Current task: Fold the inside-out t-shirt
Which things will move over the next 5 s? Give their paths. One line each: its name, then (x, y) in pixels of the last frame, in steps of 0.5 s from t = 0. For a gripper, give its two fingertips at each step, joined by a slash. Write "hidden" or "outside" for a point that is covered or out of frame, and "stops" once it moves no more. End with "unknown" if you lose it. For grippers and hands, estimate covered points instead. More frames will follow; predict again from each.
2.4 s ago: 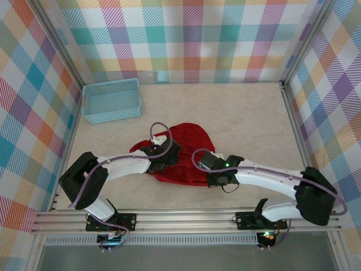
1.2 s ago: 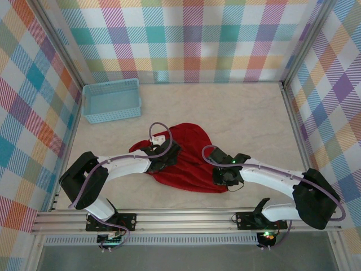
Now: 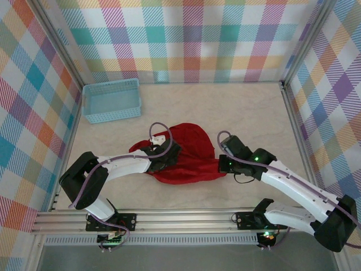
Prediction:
red t-shirt: (183, 155) (186, 154) (188, 152) (191, 150) (192, 149) (187, 147) (182, 146) (186, 151) (186, 151) (185, 149) (183, 150)
robot's left gripper: (158, 158)/(171, 156) (159, 158)/(173, 156) (151, 147)/(171, 144) (137, 160)/(153, 155) (150, 158)/(157, 155) (139, 131)/(139, 131) (170, 158)/(173, 157) (164, 157)/(179, 155) (180, 157)/(191, 159) (176, 149)/(176, 149) (173, 152)/(173, 152)
robot's right gripper: (223, 164)/(223, 164) (227, 157)/(228, 157) (244, 143)/(254, 146) (187, 165)/(200, 161) (165, 169)/(175, 165) (198, 131)/(199, 130) (220, 138)/(221, 138) (229, 157)/(230, 157) (231, 155)/(232, 155) (230, 146)/(233, 146) (197, 157)/(205, 155)

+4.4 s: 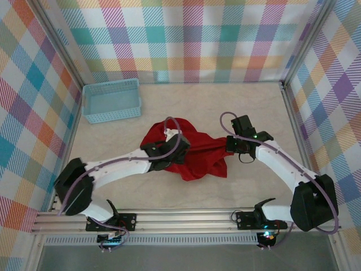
robot's left gripper: (176, 151)/(177, 151) (174, 153)/(174, 153) (170, 152)/(171, 152) (167, 154)/(168, 154) (160, 149)/(165, 149) (154, 147)/(169, 145) (158, 149)/(173, 147) (156, 149)/(171, 147) (153, 151)/(167, 149) (148, 149)/(167, 145) (147, 149)/(165, 144)
robot's right gripper: (232, 145)/(232, 145) (204, 154)/(213, 153) (181, 156)/(188, 154) (185, 153)/(186, 153) (187, 152)/(188, 152) (194, 161)/(196, 161) (182, 153)/(187, 150) (179, 157)/(184, 155) (182, 153)/(183, 153) (198, 149)/(199, 149) (235, 161)/(235, 161)

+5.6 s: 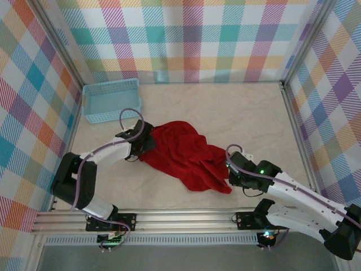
robot's left gripper: (130, 152)/(148, 144) (134, 152)/(152, 144) (137, 152)/(156, 146) (138, 153)/(156, 146) (138, 153)/(156, 146) (137, 153)/(156, 147) (137, 151)/(155, 145) (131, 153)/(149, 148) (160, 143)/(180, 146) (197, 161)/(212, 172) (201, 158)/(215, 164)
robot's right gripper: (233, 177)/(240, 178) (201, 173)/(205, 173) (214, 166)/(217, 166) (209, 173)/(213, 172) (211, 173)/(216, 173) (215, 171)/(216, 171) (219, 167)/(220, 167) (236, 164)/(237, 164) (227, 160)/(227, 160) (224, 149)/(224, 149) (223, 147)/(224, 147)

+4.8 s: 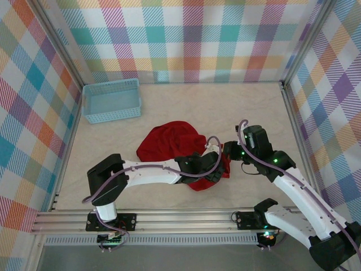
red t-shirt: (184, 154) (184, 154) (184, 154) (185, 154) (186, 154) (186, 154) (187, 152) (195, 152) (202, 154) stops
robot's left gripper: (202, 158)/(219, 169) (200, 158)/(205, 160) (192, 154)/(193, 155) (177, 149)/(182, 149) (156, 148)/(164, 148) (150, 150)/(161, 149) (140, 149)/(152, 147) (134, 154)/(144, 149) (150, 161)/(157, 158) (153, 161)/(158, 160) (155, 161)/(162, 160)
robot's right gripper: (223, 147)/(224, 147) (229, 147)/(229, 147) (232, 145)/(232, 145) (220, 129)/(227, 131) (215, 155)/(221, 156) (211, 154)/(217, 156) (217, 154)/(217, 154) (245, 144)/(246, 144) (243, 149)/(244, 149) stops

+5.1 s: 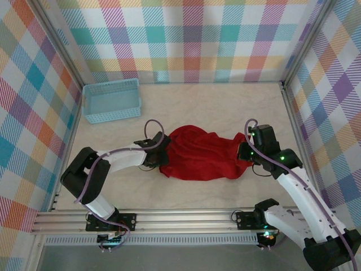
red t-shirt: (202, 154) (203, 152) (198, 141) (189, 139) (186, 145) (186, 145) (186, 145) (186, 143) (190, 134) (195, 122) (198, 123)
robot's left gripper: (157, 161)/(164, 160) (158, 161)/(159, 161) (125, 91)/(125, 91) (133, 154)/(133, 154) (132, 152)/(132, 152) (132, 152)/(132, 152) (133, 152)/(133, 152) (133, 147)/(133, 147) (125, 127)/(125, 127) (98, 85)/(98, 85) (128, 89)/(128, 89)
robot's right gripper: (241, 149)/(241, 149) (241, 149)/(242, 149) (251, 99)/(252, 99) (227, 154)/(227, 154) (223, 147)/(227, 148) (225, 155)/(229, 157) (221, 156)/(226, 158) (226, 155)/(227, 155) (239, 130)/(239, 131) (282, 71)/(283, 71) (256, 75)/(256, 75)

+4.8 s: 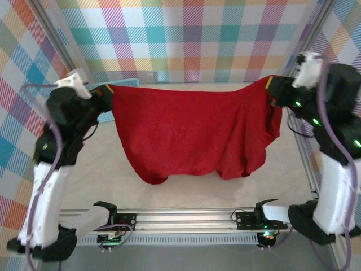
red t-shirt: (196, 130) (201, 110) (213, 50) (208, 84) (204, 117) (200, 137) (198, 138) (196, 138) stops
robot's left gripper: (109, 87)/(109, 87) (138, 73)/(138, 73) (117, 46)/(117, 46) (147, 129)/(147, 129) (145, 167)/(145, 167) (135, 154)/(144, 149) (159, 162)/(169, 158) (129, 169)/(139, 161) (146, 159)/(158, 154) (143, 163)/(154, 158) (143, 163)/(154, 158)
robot's right gripper: (270, 78)/(271, 78) (261, 49)/(262, 49) (291, 19)/(291, 19) (251, 131)/(252, 131) (249, 163)/(249, 164) (255, 143)/(264, 152) (233, 150)/(246, 160) (213, 163)/(230, 170) (241, 150)/(254, 159) (244, 161)/(249, 165) (249, 155)/(250, 155)

